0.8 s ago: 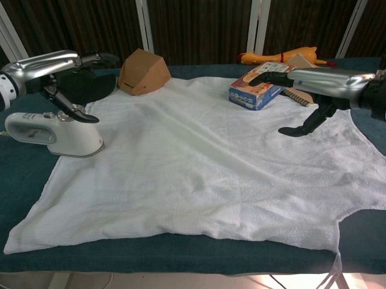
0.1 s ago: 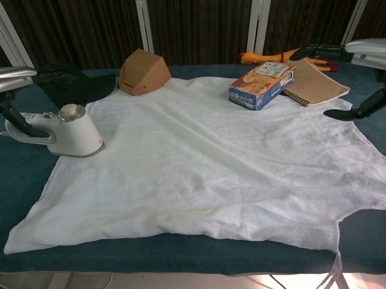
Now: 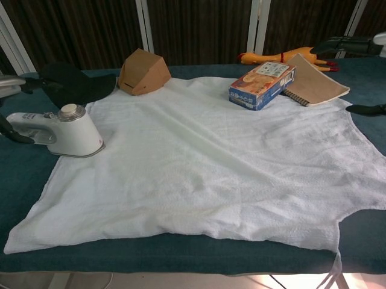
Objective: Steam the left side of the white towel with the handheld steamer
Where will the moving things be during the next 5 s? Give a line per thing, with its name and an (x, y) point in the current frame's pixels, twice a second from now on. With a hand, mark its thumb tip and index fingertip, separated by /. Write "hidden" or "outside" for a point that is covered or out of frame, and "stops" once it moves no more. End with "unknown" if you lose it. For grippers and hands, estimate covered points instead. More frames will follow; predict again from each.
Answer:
white handheld steamer: (60, 132) (59, 132) (56, 133) (53, 136) (55, 139) (59, 125) (88, 113) (130, 119) (116, 119) (93, 117) (101, 137)
left robot hand: (34, 141)/(62, 87) (31, 149)/(55, 106) (31, 151)/(47, 119) (35, 147)/(41, 124) (36, 148)/(43, 128) (43, 133)/(48, 115) (68, 120)/(78, 102) (108, 126)/(119, 108) (100, 127)/(106, 108) (84, 125)/(86, 107) (85, 149)/(95, 124)
right robot hand: (346, 108)/(310, 52) (368, 116)/(331, 60) (382, 121)/(344, 64) outside (385, 129)/(355, 76) (385, 133)/(360, 80) (385, 136)/(367, 83) (385, 136)/(377, 82) (385, 135)/(380, 82) (385, 135)/(378, 81) (385, 132)/(382, 77)

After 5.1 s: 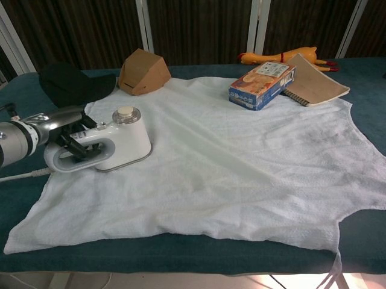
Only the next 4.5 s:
white handheld steamer: (103, 142) (109, 153) (111, 132) (103, 113) (80, 96) (61, 121) (57, 132) stops
left robot hand: (85, 155)/(98, 128) (85, 165)/(106, 135) (93, 144)/(106, 118) (90, 123)/(96, 101) (64, 107)/(69, 84) (41, 132)/(53, 107) (36, 146)/(49, 119) (46, 141)/(62, 95) outside outside
right robot hand: (385, 131)/(382, 76) (385, 133)/(382, 79) outside outside outside (385, 138)/(376, 85) (385, 140)/(373, 87) (385, 140)/(375, 87) outside outside

